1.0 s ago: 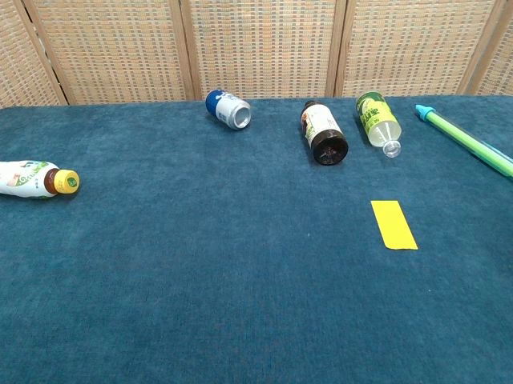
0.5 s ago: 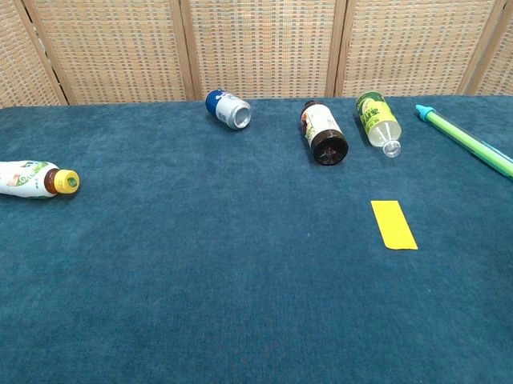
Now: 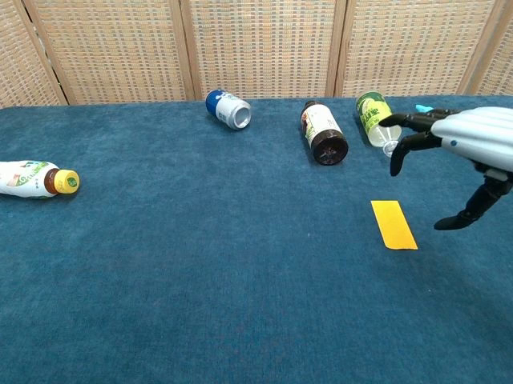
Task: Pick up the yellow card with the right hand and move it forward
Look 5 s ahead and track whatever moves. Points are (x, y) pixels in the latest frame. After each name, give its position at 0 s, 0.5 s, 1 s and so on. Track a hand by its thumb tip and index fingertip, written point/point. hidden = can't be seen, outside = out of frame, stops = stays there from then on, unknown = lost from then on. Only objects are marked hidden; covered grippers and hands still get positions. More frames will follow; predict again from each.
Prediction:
yellow card: (394, 225) (394, 225) (394, 225) (393, 224) (392, 222) (392, 220) (392, 221) (391, 220) (390, 198) (389, 142) (334, 141)
right robot hand: (436, 226)/(394, 174) (419, 248)/(380, 206) (409, 255)/(374, 217) (401, 250)/(369, 215) (397, 238)/(369, 205) (398, 235)/(372, 205) (396, 234)/(379, 215) (395, 228)/(389, 221) (396, 198)/(393, 193) (399, 126)/(396, 120) (354, 114)/(351, 108)

